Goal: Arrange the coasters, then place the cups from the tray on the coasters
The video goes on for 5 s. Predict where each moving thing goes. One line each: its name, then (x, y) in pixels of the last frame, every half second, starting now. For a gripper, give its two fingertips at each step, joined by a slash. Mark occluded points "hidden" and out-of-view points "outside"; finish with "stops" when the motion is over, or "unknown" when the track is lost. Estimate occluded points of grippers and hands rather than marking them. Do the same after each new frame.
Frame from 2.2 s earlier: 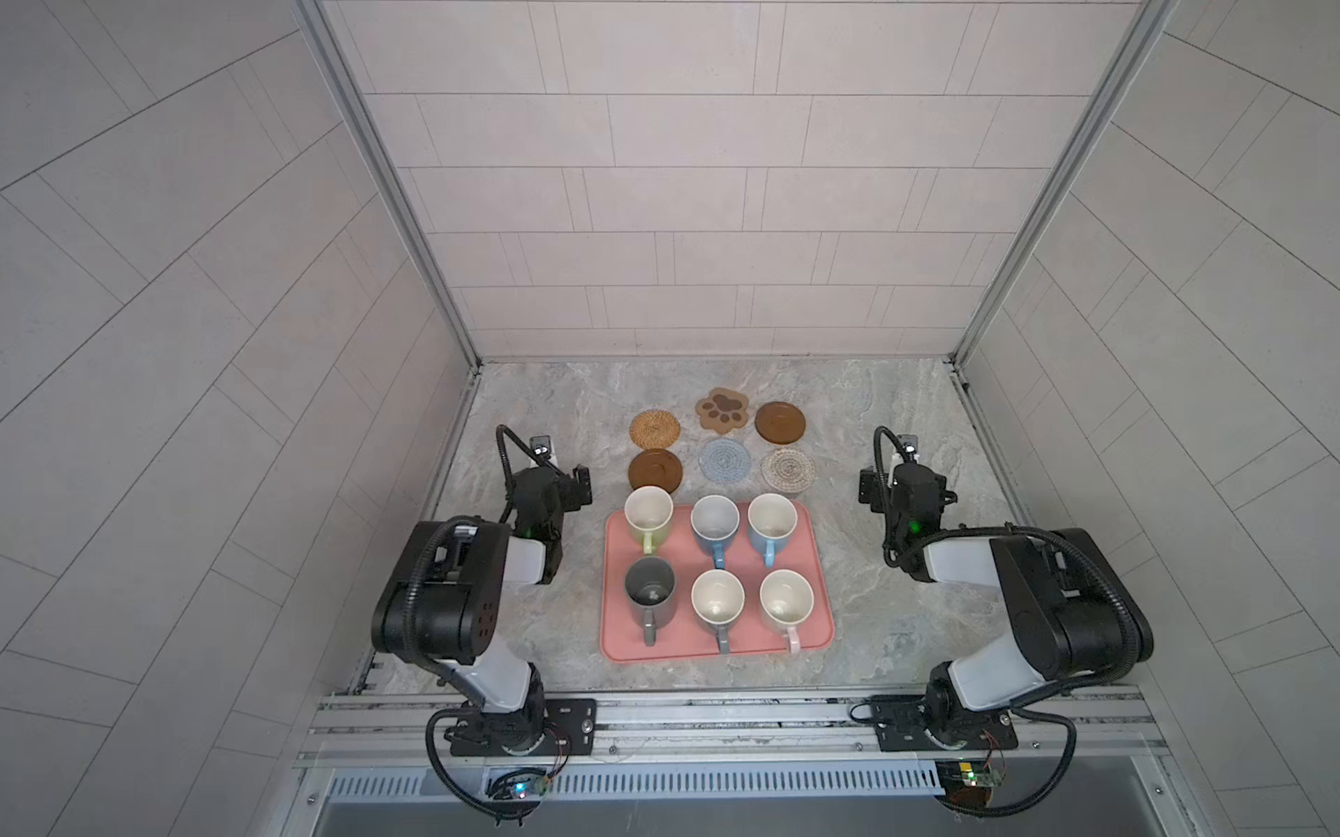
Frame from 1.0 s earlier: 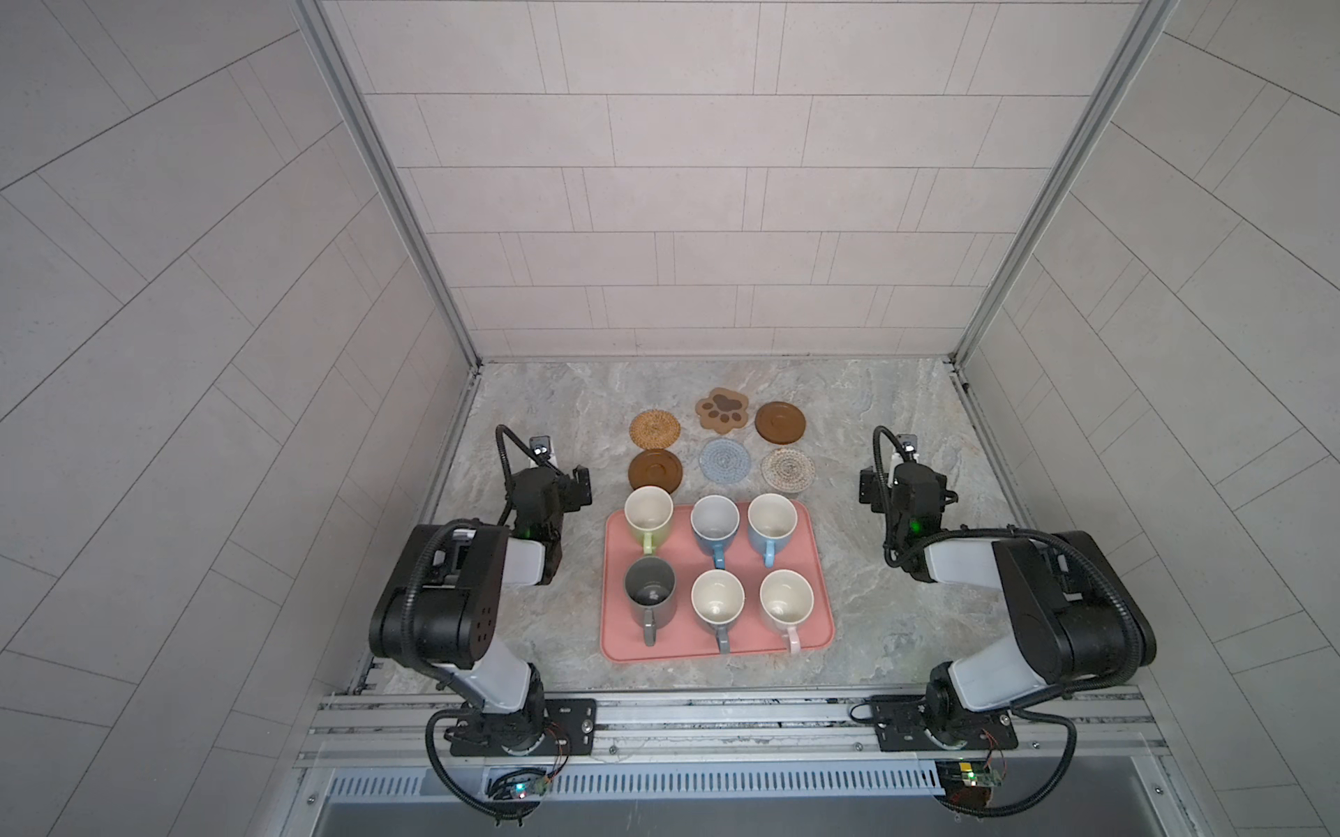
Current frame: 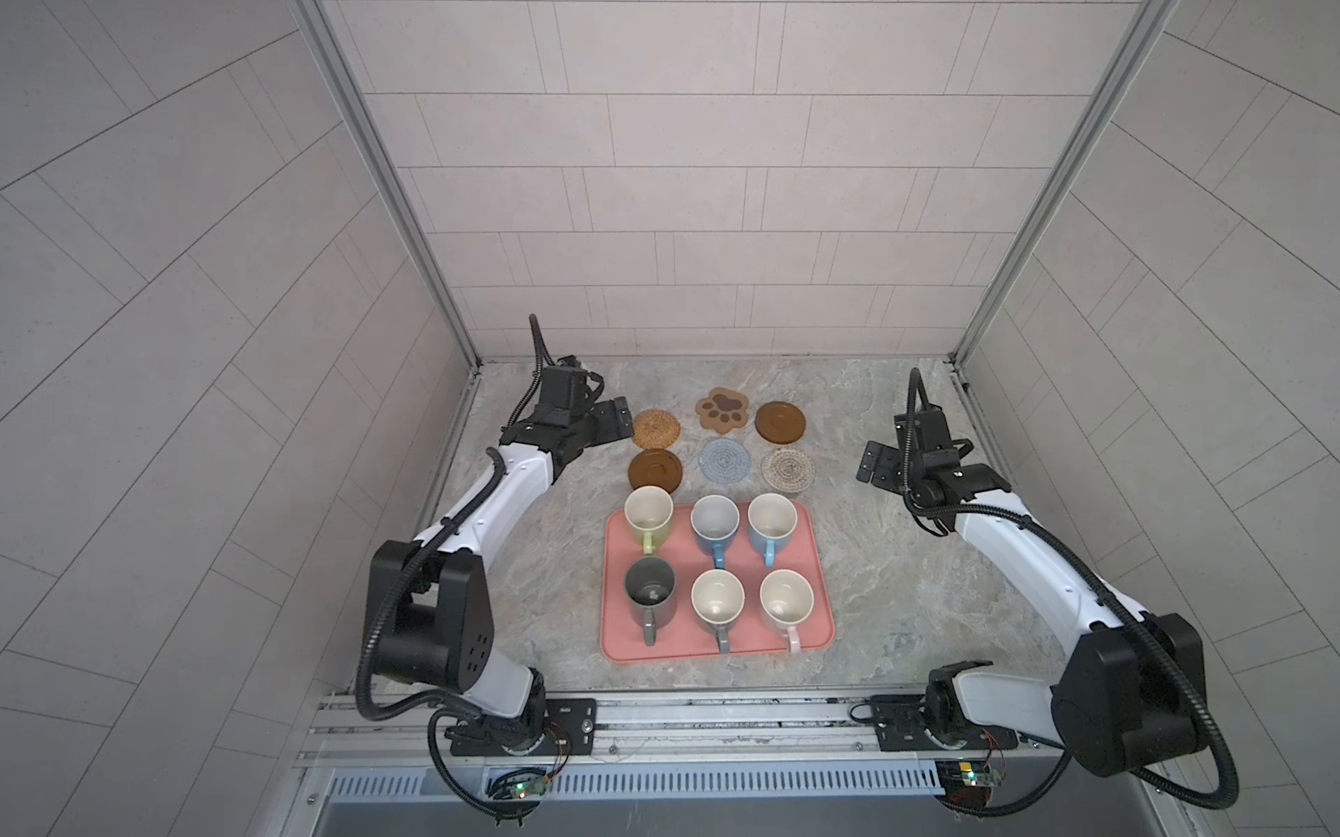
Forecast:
tan woven coaster: (655, 429) (655, 429) (655, 429) (655, 429) (635, 437) (612, 446) (589, 456) stops
left gripper: (586, 425)/(601, 429) (622, 416)/(634, 423) (655, 418)/(666, 425) (657, 421)/(668, 425) (636, 428)/(647, 432) (612, 436)/(622, 440) (589, 446)/(599, 450) (584, 449)/(595, 453) (586, 440)/(597, 445) (607, 436)/(618, 440) (649, 447)/(660, 451)
right gripper: (886, 467)/(900, 465) (869, 465)/(884, 460) (861, 481)/(875, 477) (863, 490)/(877, 485) (860, 489)/(875, 485) (857, 488)/(872, 484) (845, 486)/(859, 482) stops

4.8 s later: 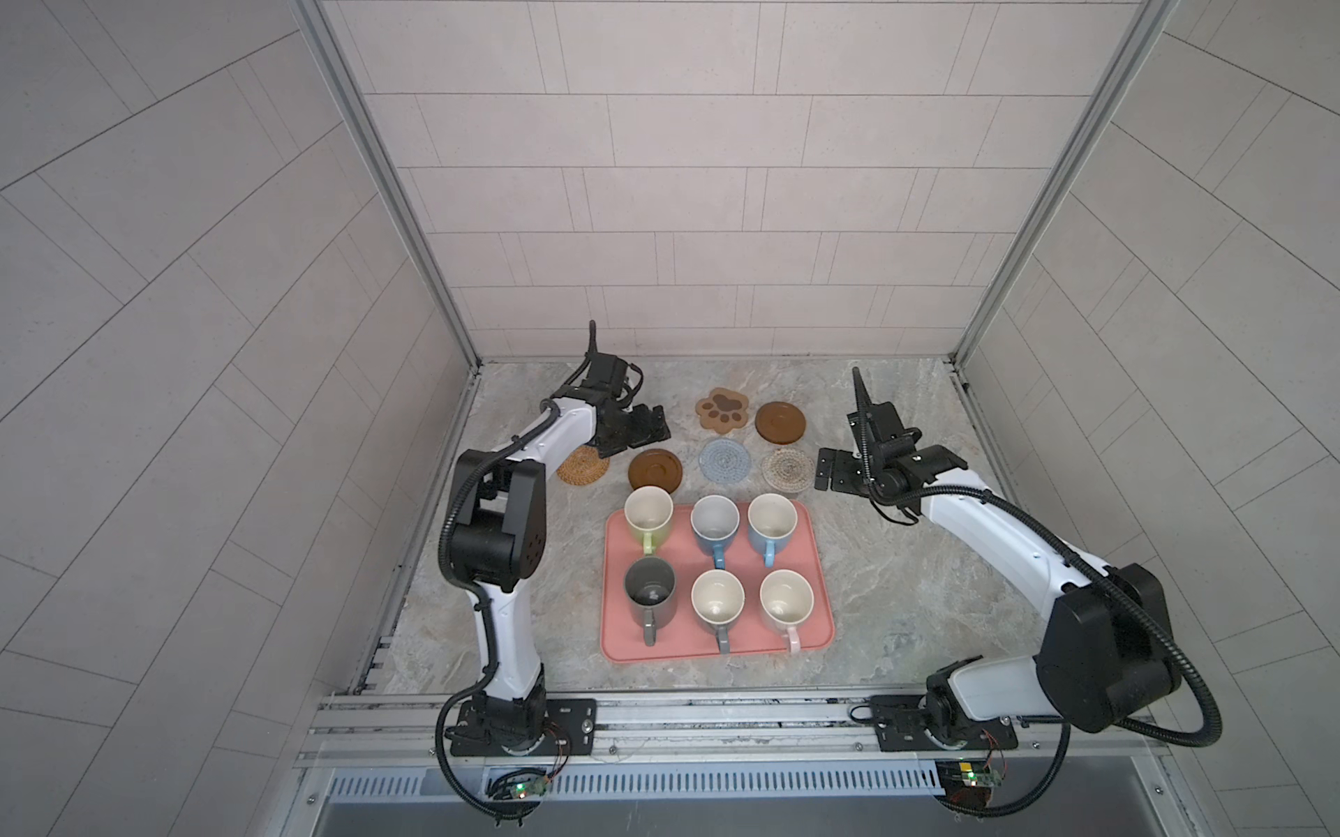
left gripper: (628, 442)/(639, 446) (660, 454)/(670, 458) (653, 454)/(663, 458) (643, 446)/(653, 450) (643, 445)/(653, 449) (651, 450)/(662, 454) (651, 451)/(662, 455) (651, 455)/(662, 459) (654, 458)/(664, 462) (652, 453)/(662, 458) (643, 441)/(654, 446)
right gripper: (844, 479)/(858, 475) (846, 479)/(861, 475) (847, 480)/(861, 476) (848, 481)/(863, 477) (848, 481)/(863, 477) (848, 481)/(863, 477) (848, 482)/(863, 477) (848, 483)/(863, 479) (848, 483)/(863, 479) (842, 475)/(856, 470) (828, 455)/(839, 449)

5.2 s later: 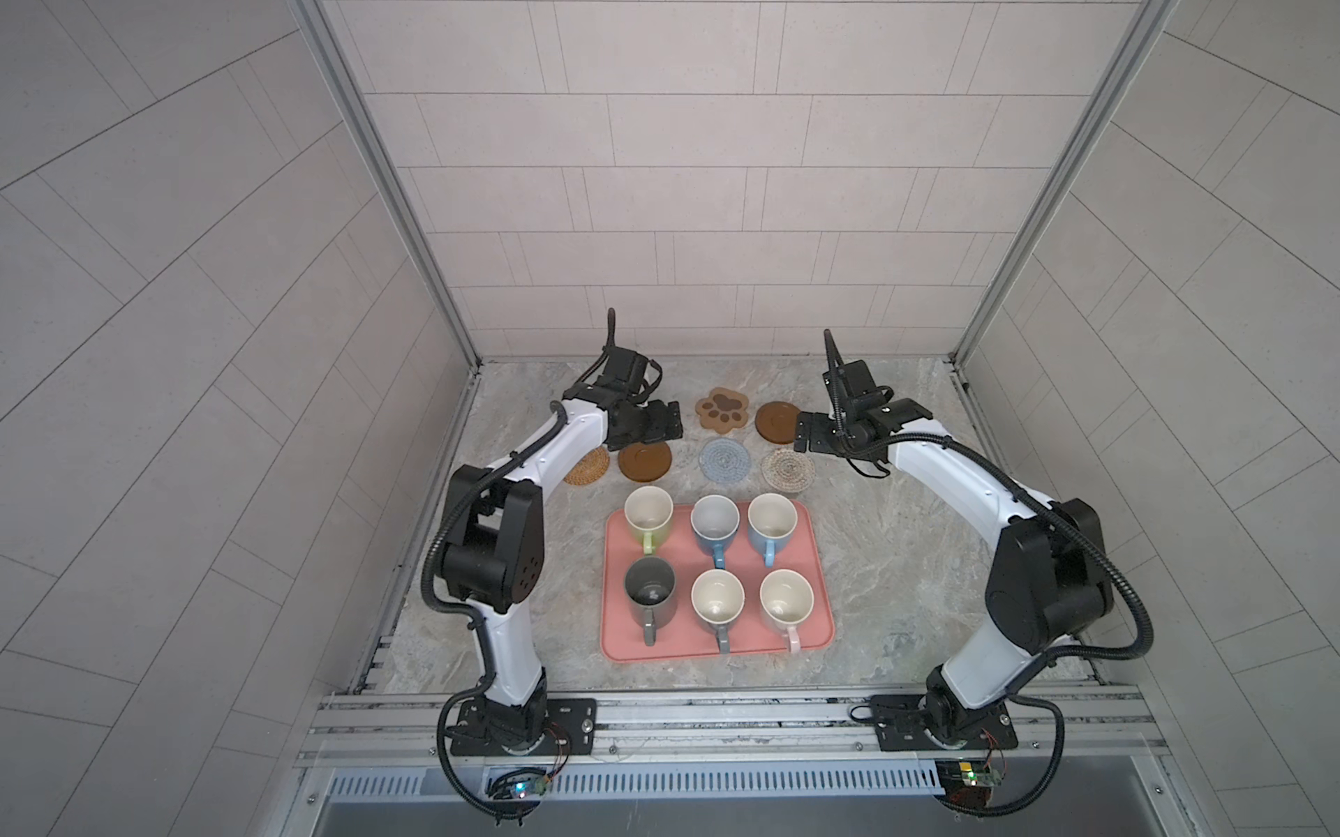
left gripper: (641, 437)/(651, 442) (617, 452)/(628, 457) (614, 455)/(624, 460) (611, 458)/(619, 462) (608, 456)/(616, 461) (606, 456)/(614, 460) (605, 456)/(613, 460) (604, 458)/(612, 462) (602, 463)/(610, 467) stops
right gripper: (823, 448)/(833, 442) (771, 441)/(779, 434) (729, 451)/(737, 445) (718, 459)/(726, 455) (706, 455)/(714, 451) (703, 453)/(712, 449) (709, 445)/(718, 441) (718, 421)/(726, 416) (716, 402)/(725, 398) stops

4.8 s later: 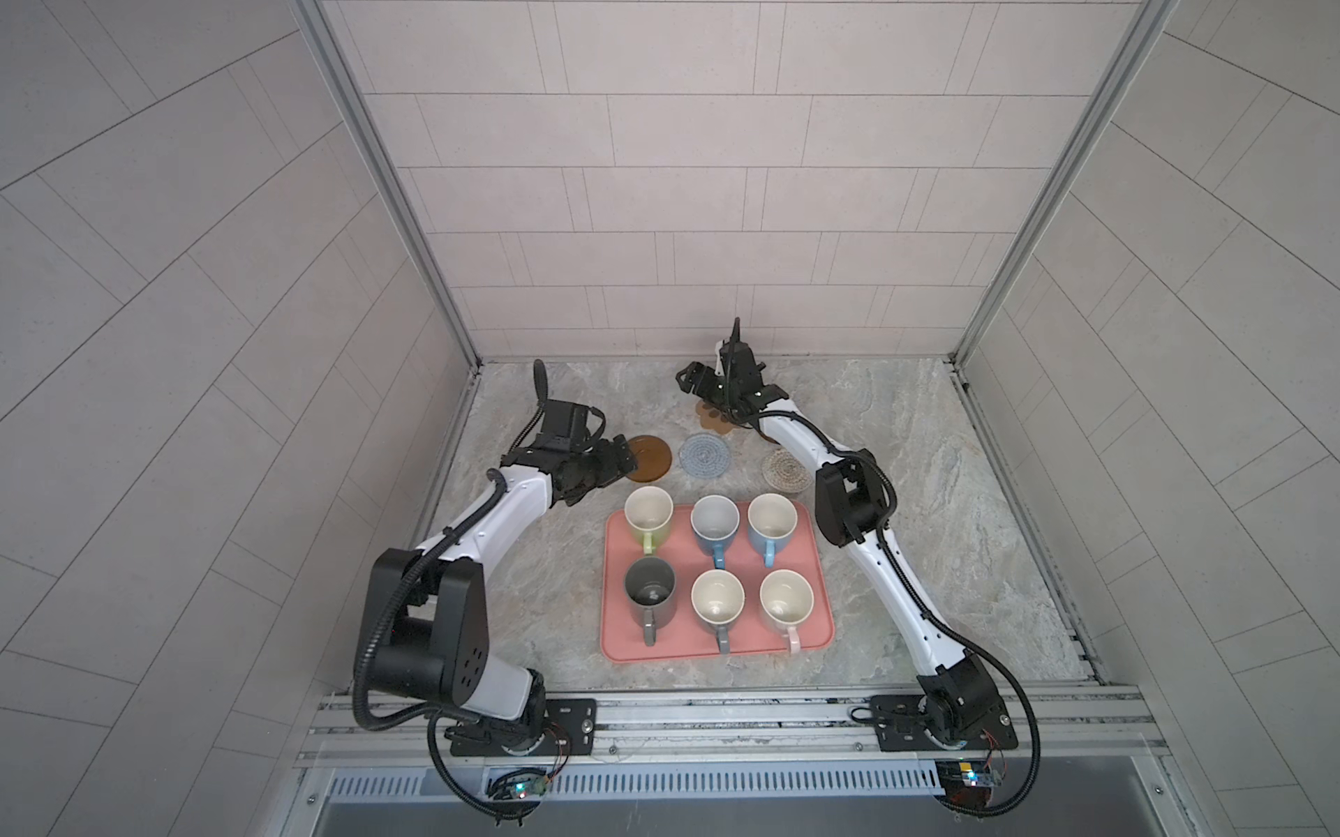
paw-shaped coaster: (720, 412) (729, 414) (743, 427) (755, 443) (777, 461) (777, 462) (776, 462) (775, 461) stops
brown wooden coaster: (779, 423) (781, 423) (796, 427) (806, 430) (817, 431) (817, 431) hidden hidden hidden hidden hidden
cream woven coaster: (785, 471) (785, 471) (785, 471) (794, 478) (817, 493) (820, 494) (825, 487) (831, 479) (836, 472) stops
right gripper: (710, 402)/(718, 398) (716, 404)/(724, 400) (729, 414)/(737, 410) (744, 430)/(753, 426) (771, 451)/(779, 447) (804, 472)/(812, 468) (803, 468)/(812, 464) (802, 464)/(811, 460) (800, 460)/(808, 456) (790, 460)/(799, 456) (784, 458)/(792, 454)

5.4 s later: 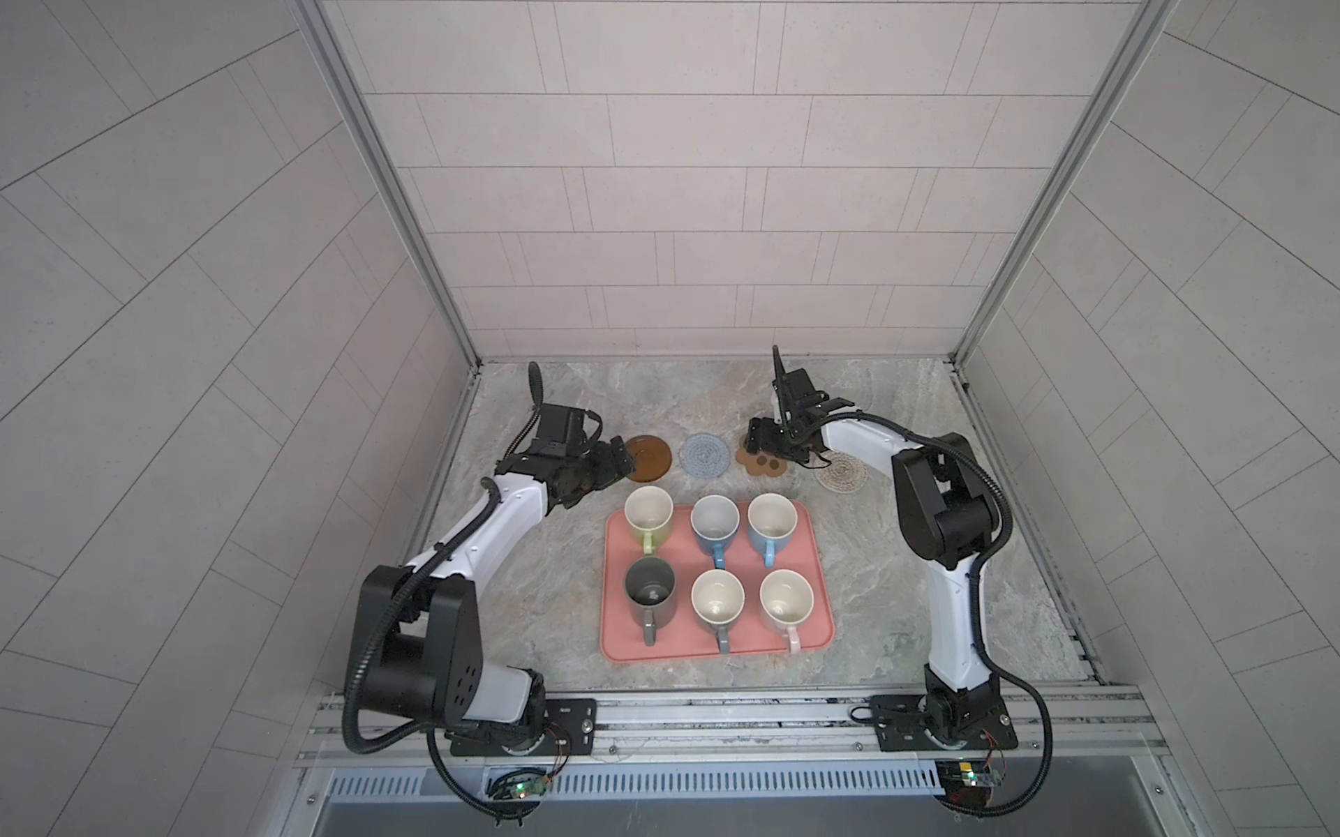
brown wooden coaster: hidden hidden hidden hidden (817, 429) (817, 429) (817, 431) (819, 435) (821, 439) (825, 447) (828, 453)
cream woven coaster: (840, 471) (840, 471) (840, 471) (840, 471) (860, 467) (889, 463) stops
right gripper: (779, 456)/(787, 452) (786, 451)/(795, 447) (793, 447)/(802, 442) (810, 453)/(819, 449) (848, 463)/(856, 459) (867, 446)/(875, 442) (849, 429)/(858, 425) (837, 434)/(846, 430) (825, 439)/(833, 435) (828, 447)/(836, 443) (830, 453)/(838, 449)

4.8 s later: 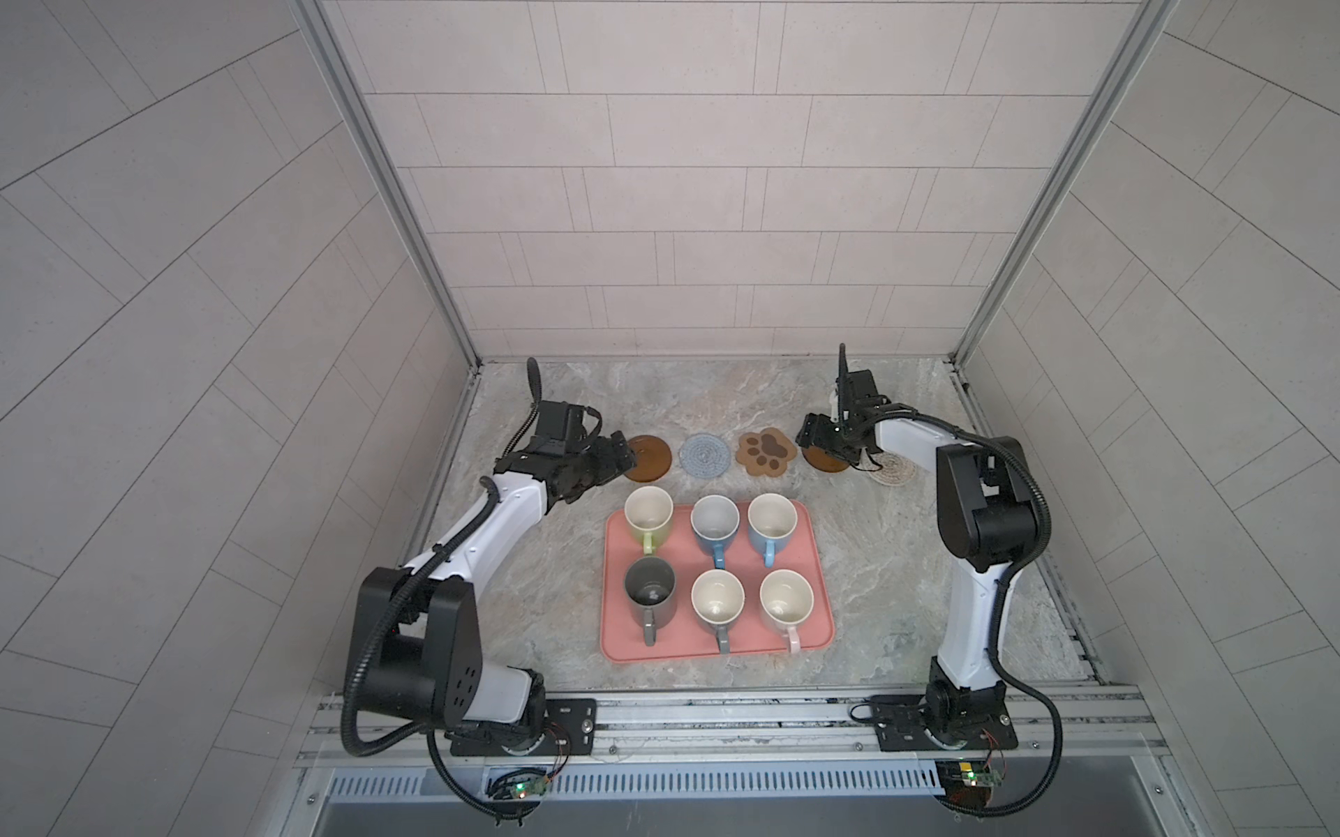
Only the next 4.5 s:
right gripper: (829, 452)/(837, 448) (830, 455)/(839, 451) (831, 457)/(840, 453) (836, 450)/(845, 446) (868, 449)/(877, 445) (889, 460)/(898, 456) stops

